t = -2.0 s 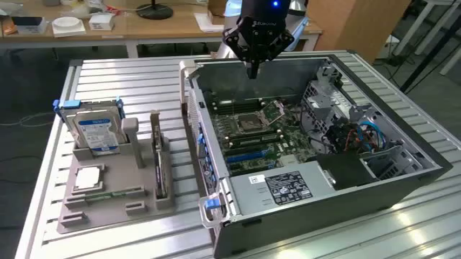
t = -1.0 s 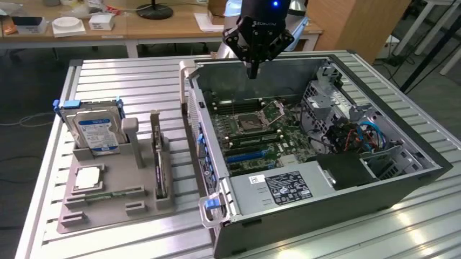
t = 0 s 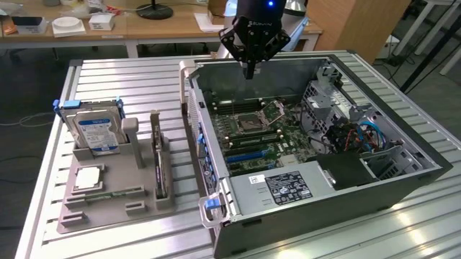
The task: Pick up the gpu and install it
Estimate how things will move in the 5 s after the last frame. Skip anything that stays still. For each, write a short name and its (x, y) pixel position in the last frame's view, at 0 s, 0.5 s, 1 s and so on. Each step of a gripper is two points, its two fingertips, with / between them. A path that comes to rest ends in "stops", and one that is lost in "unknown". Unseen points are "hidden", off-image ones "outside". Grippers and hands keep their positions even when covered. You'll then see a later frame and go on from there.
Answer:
gripper: (247, 77)/(246, 77) (244, 78)/(243, 78) (240, 78)/(240, 78) (237, 79)/(237, 79) (233, 79)/(233, 79) (229, 80)/(228, 80) (224, 81)/(224, 81) (219, 81)/(219, 81) (215, 82)/(215, 82) (212, 83)/(211, 83) (208, 84)/(208, 84)

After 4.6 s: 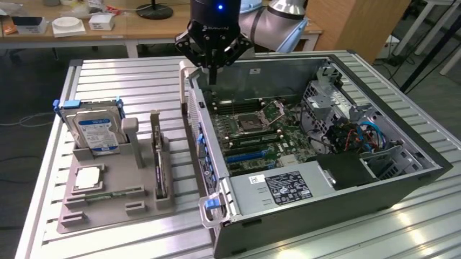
gripper: (211, 83)/(211, 83) (207, 84)/(207, 84) (203, 84)/(203, 84) (199, 85)/(198, 85) (194, 86)/(194, 86) (189, 87)/(189, 87) (185, 88)/(185, 88) (184, 89)/(183, 90) (182, 92)/(182, 92) (179, 96)/(179, 96) (176, 100)/(175, 100)

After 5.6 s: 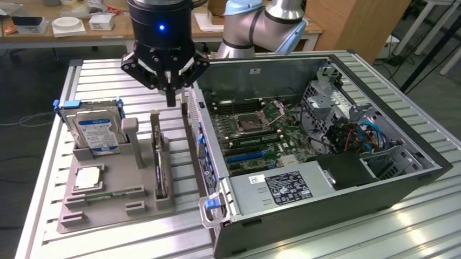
gripper: (171, 105)/(171, 105) (167, 110)/(166, 110) (162, 114)/(162, 114) (156, 117)/(155, 117) (153, 117)/(153, 117) (153, 117)/(153, 117) (153, 117)/(153, 117) (155, 117)/(151, 117) (157, 117)/(149, 117) stops

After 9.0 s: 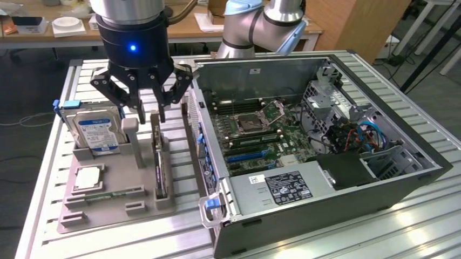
gripper: (163, 120)/(145, 122) (163, 121)/(145, 122) (163, 122)/(145, 123) (163, 123)/(145, 124) (163, 124)/(146, 125) (163, 125)/(146, 126) (163, 126)/(146, 127) (164, 127)/(146, 128) stops

